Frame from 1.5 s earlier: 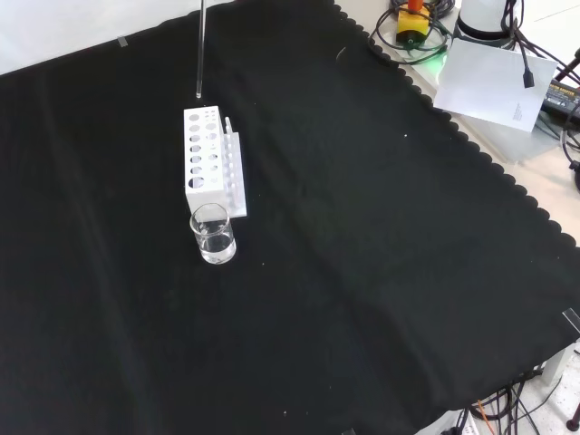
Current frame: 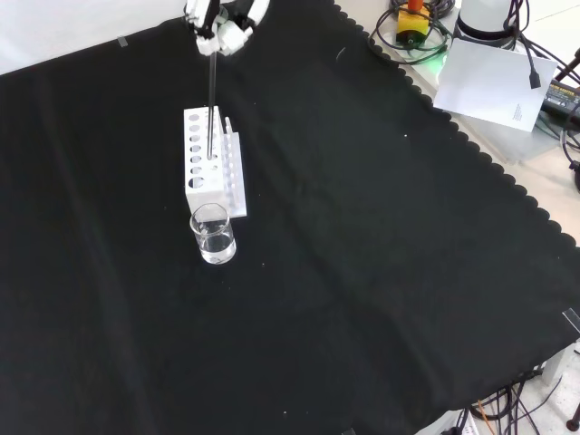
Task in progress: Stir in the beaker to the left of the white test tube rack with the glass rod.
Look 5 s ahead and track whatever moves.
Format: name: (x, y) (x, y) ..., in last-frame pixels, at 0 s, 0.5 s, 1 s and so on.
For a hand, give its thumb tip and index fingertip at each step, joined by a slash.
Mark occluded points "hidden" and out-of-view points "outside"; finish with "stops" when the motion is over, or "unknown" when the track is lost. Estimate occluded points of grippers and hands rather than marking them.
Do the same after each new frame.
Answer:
glass rod: (212, 98) (210, 129) (206, 157) (206, 173) (207, 188) (204, 196) (204, 196) (206, 195) (205, 203) stops
white five-fingered robot hand: (223, 43)/(208, 47) (220, 76)/(206, 81) (215, 106)/(202, 111) (214, 124)/(200, 130) (213, 143)/(199, 150) (209, 152)/(196, 160) (210, 152)/(196, 160) (212, 151)/(199, 159) (211, 160)/(198, 169) stops

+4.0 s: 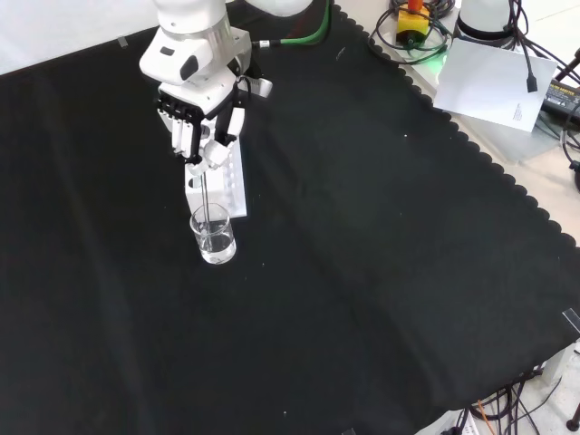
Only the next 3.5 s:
glass rod: (205, 203) (205, 205) (205, 207) (205, 209) (208, 195) (221, 208) (200, 203) (204, 189)
white five-fingered robot hand: (211, 160)/(198, 169) (211, 163)/(198, 171) (212, 165)/(198, 173) (212, 167)/(198, 175) (214, 151)/(200, 160) (231, 163)/(217, 172) (208, 160)/(193, 169) (210, 145)/(197, 152)

